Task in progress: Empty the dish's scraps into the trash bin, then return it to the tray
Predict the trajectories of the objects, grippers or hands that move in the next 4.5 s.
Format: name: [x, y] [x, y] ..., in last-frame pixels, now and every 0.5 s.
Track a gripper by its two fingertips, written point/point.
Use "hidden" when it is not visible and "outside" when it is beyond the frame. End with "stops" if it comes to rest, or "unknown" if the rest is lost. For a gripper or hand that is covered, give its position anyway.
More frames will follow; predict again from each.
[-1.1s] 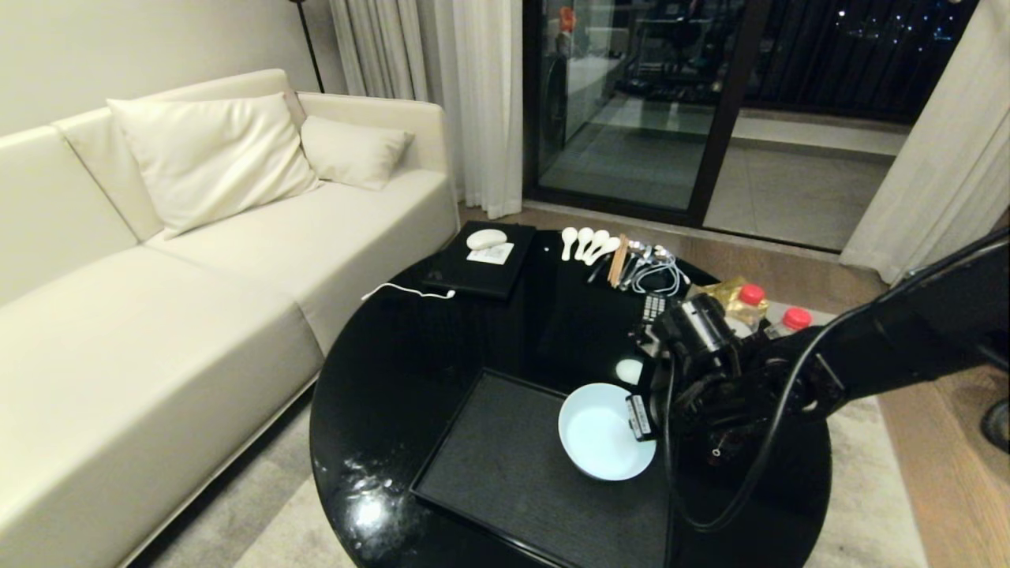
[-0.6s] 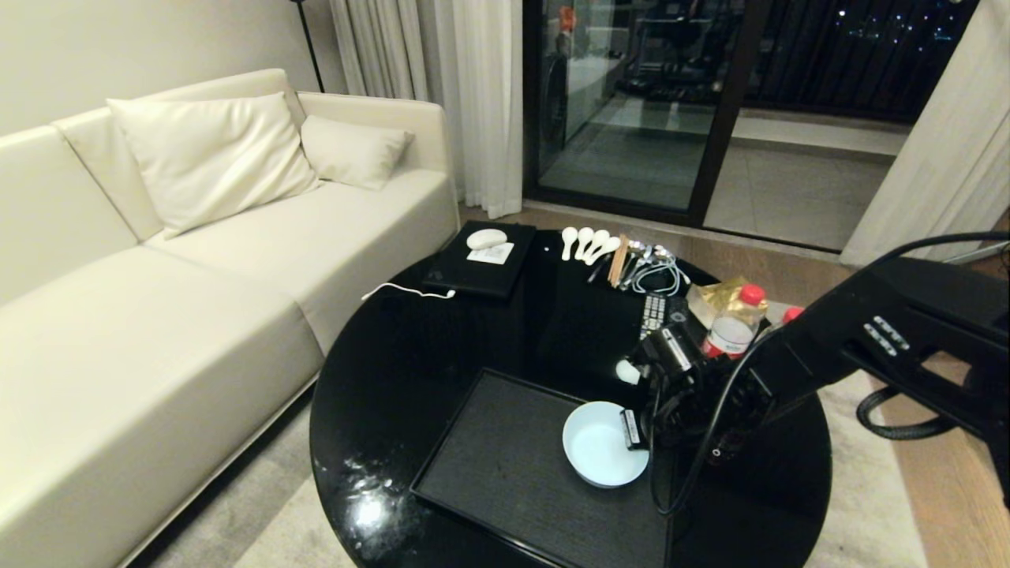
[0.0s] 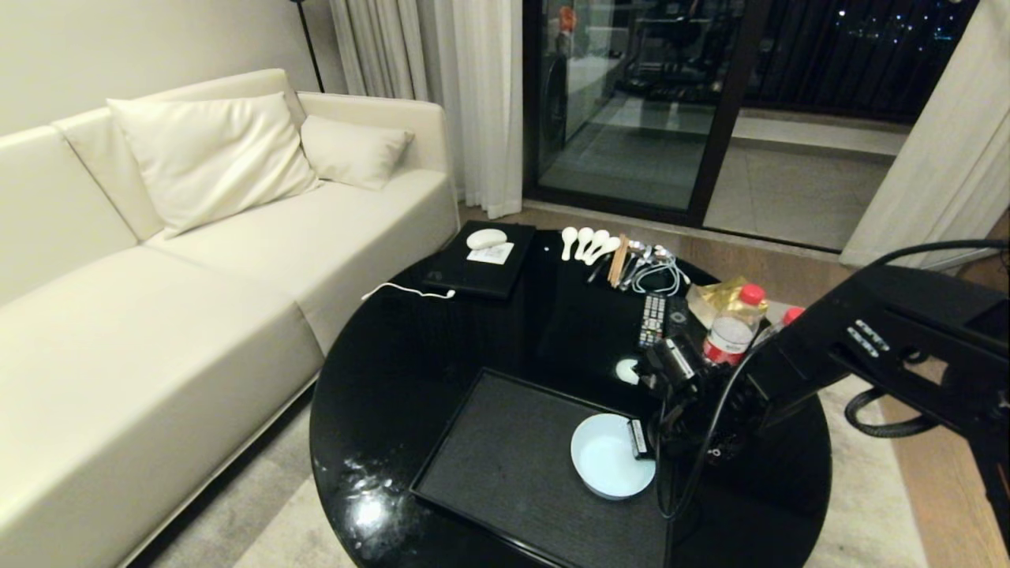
robot's right gripper: [637, 451]/[644, 451] [623, 445]/[661, 443] [628, 382]/[681, 380] [706, 374]/[742, 370] [836, 370]/[838, 370] [967, 405]/[969, 405] outside outside stops

